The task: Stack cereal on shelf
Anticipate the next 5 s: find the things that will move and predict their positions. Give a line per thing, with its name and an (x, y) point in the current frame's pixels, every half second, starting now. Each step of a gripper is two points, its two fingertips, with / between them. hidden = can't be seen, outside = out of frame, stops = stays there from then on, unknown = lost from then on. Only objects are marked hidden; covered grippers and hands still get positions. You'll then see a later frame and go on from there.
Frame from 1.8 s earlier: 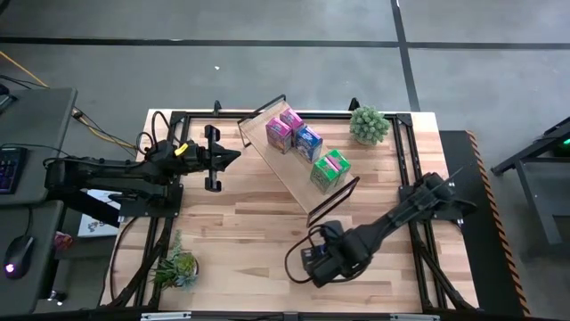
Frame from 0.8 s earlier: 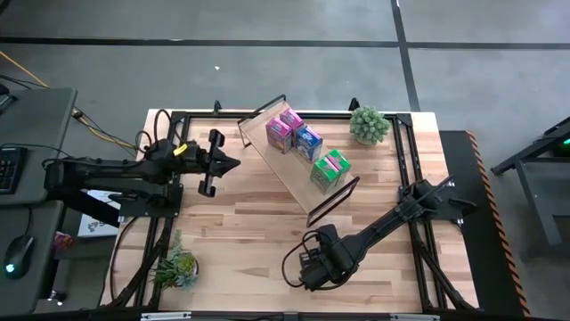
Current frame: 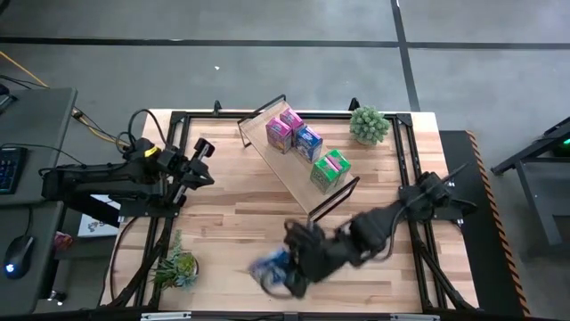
blue cereal box: (271, 267) (284, 167) (297, 157) stops
robot's left gripper: (213, 181)/(213, 181) (214, 181)/(214, 181) (216, 175)/(216, 175) (216, 175)/(216, 175) (216, 175)/(216, 175) (216, 175)/(216, 175) (216, 175)/(216, 175) (220, 177)/(220, 177) (223, 175)/(223, 175) (237, 196)/(237, 196) (224, 203)/(224, 203)
robot's right gripper: (279, 266)/(282, 259) (285, 170)/(290, 165) (295, 158)/(300, 153) (299, 155)/(304, 150) (296, 155)/(304, 147) (291, 151)/(300, 143) (290, 150)/(298, 141) (312, 174)/(314, 170) (349, 200)/(349, 199) (357, 212)/(357, 212) (357, 213)/(357, 213)

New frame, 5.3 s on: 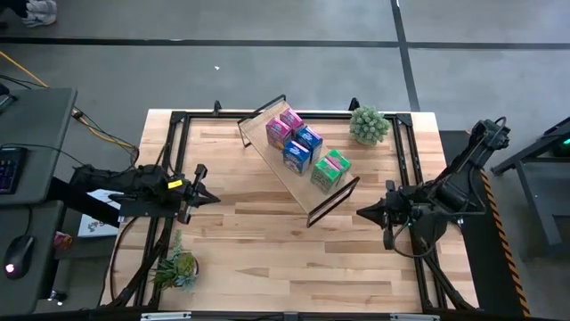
robot's right gripper: (357, 213)/(357, 213) (355, 206)/(355, 206) (350, 197)/(350, 197) (348, 196)/(348, 196) (355, 194)/(355, 194) (358, 195)/(358, 195) (358, 195)/(358, 195) (359, 193)/(359, 193) (358, 188)/(358, 188) stops

